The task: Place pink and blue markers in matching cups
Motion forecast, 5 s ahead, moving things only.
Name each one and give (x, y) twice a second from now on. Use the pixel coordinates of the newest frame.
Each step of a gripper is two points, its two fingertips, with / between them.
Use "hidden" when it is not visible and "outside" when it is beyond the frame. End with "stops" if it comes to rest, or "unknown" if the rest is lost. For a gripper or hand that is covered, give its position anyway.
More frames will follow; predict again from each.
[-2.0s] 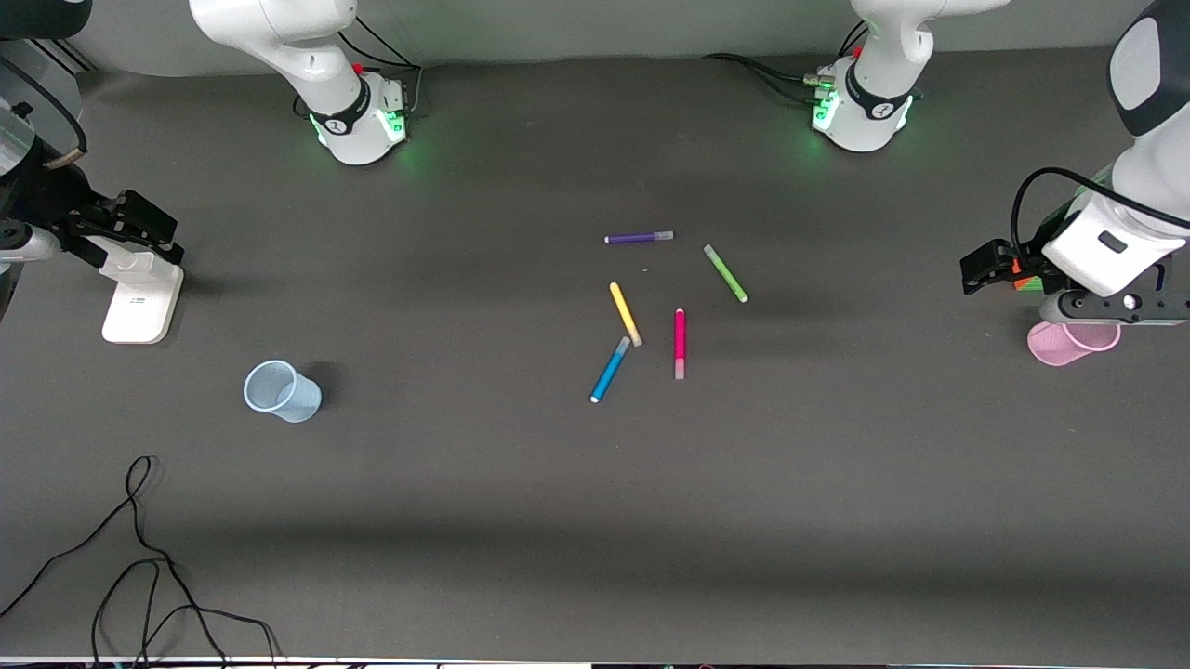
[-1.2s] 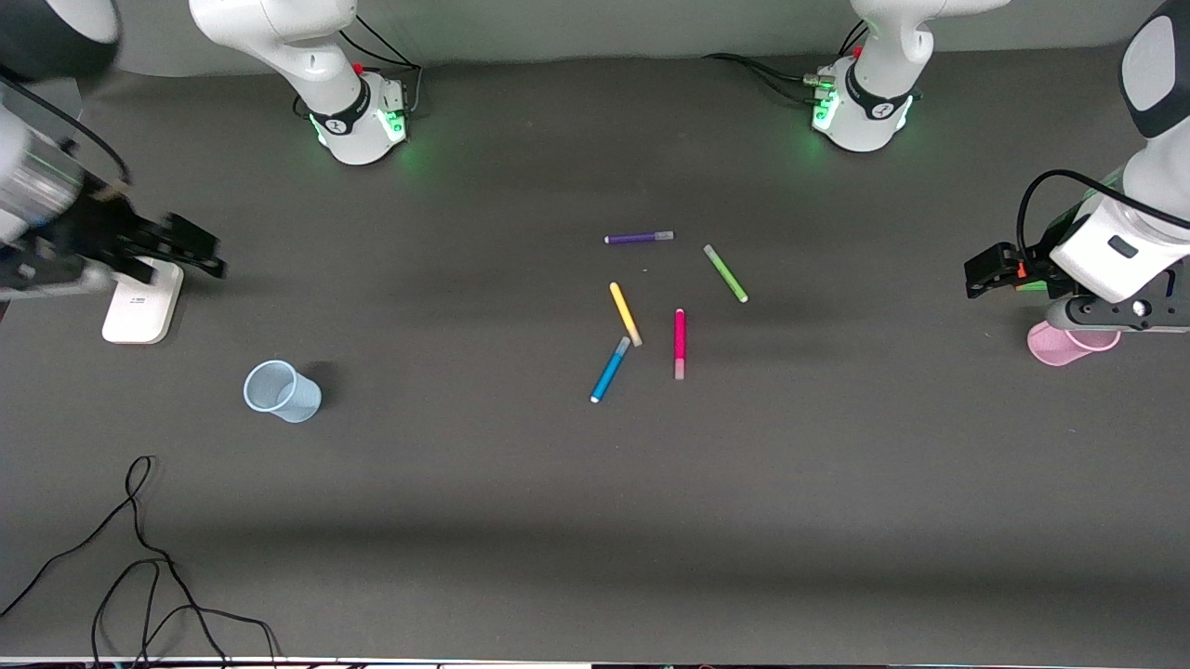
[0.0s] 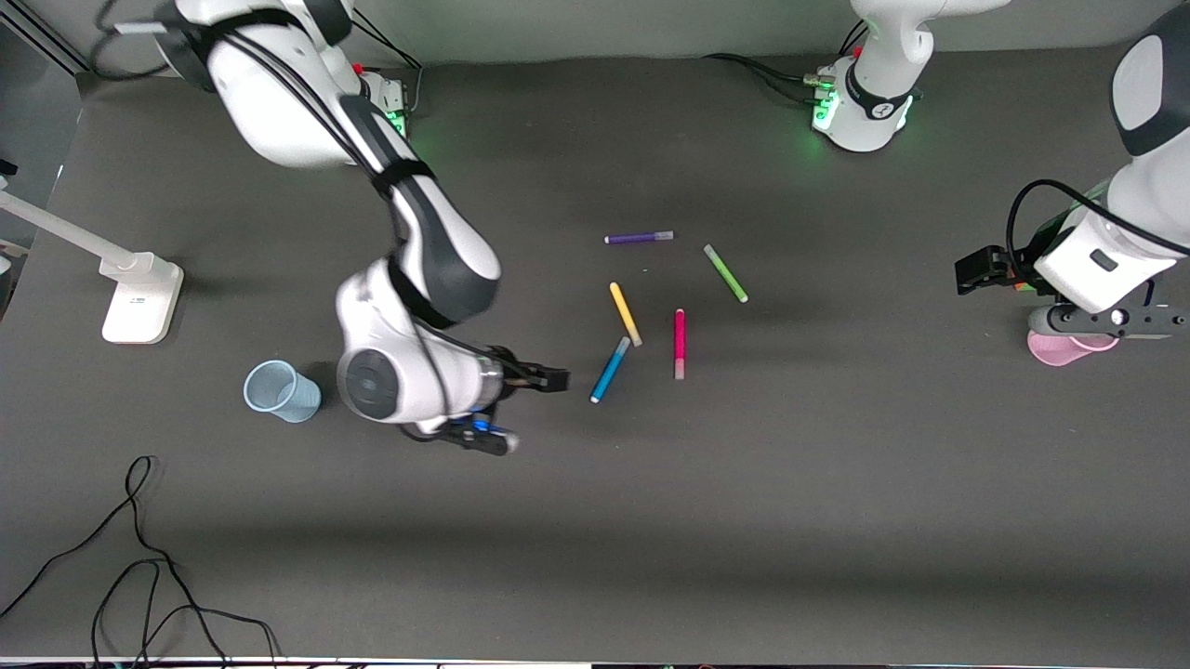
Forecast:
blue marker: (610, 370) (610, 370) (610, 370) (612, 370) (582, 373) (454, 387) (327, 401) (224, 411) (250, 398) (273, 389) (281, 392)
robot's left gripper: (963, 287)/(1036, 288) (956, 287)/(1028, 288) (953, 286)/(1024, 288) (953, 286)/(1023, 288) (952, 286)/(1022, 288) (883, 285)/(952, 286) (729, 327)/(787, 326) (672, 350)/(721, 348) (660, 345)/(708, 344) (663, 347)/(699, 346) (678, 349)/(687, 349)
robot's right gripper: (510, 364)/(559, 375) (558, 371)/(600, 386) (590, 372)/(618, 383) (603, 377)/(610, 380) (600, 377)/(607, 380) (481, 414)/(490, 416) (254, 423)/(265, 423) (212, 412)/(222, 411) (233, 406)/(243, 405) (239, 400)/(274, 397) (208, 387)/(267, 379)

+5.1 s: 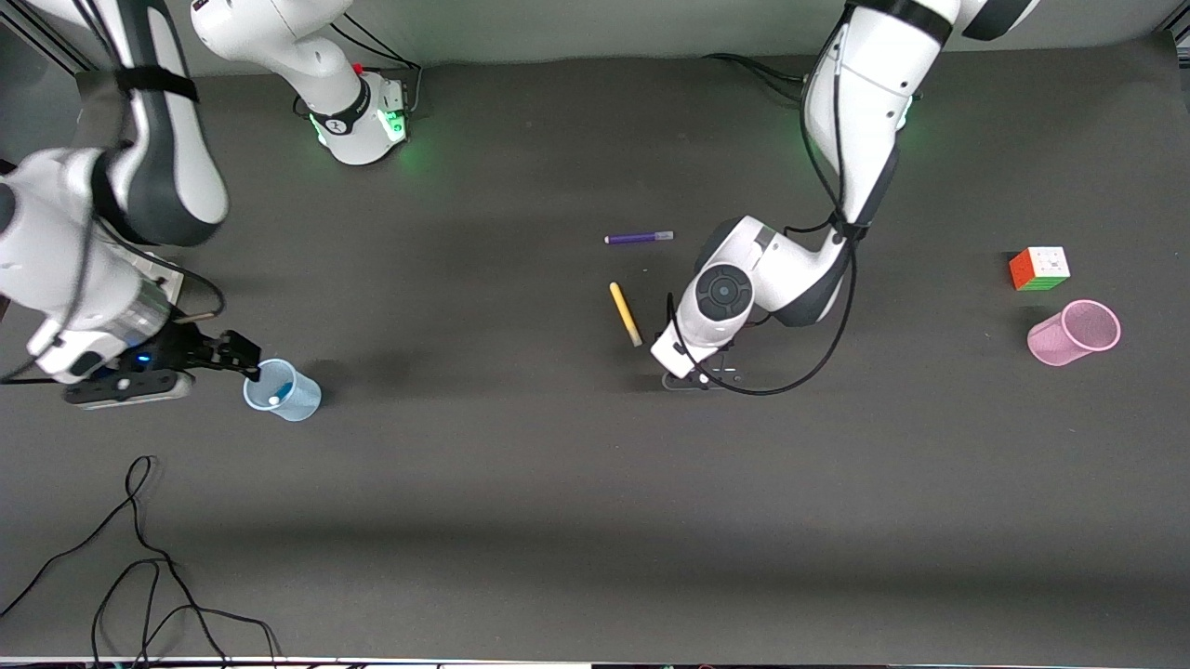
pink marker: hidden (785, 320) (890, 324) (996, 328) (1076, 331) stops
robot's left gripper: (682, 349)/(690, 349) (783, 337)/(793, 337) (930, 333)/(942, 336) (1063, 334)/(1075, 339) (1073, 321)/(1082, 328) (1078, 322)/(1085, 330) (1076, 331)/(1090, 349) (1095, 321)/(1133, 369) (1139, 315)/(1188, 361) (1041, 287)/(1111, 317) (919, 267)/(995, 273)
robot's right gripper: (195, 384)/(256, 376) (130, 329)/(199, 322) (59, 261)/(131, 251) (133, 272)/(207, 266) (136, 281)/(209, 277) (136, 284)/(208, 279) stops

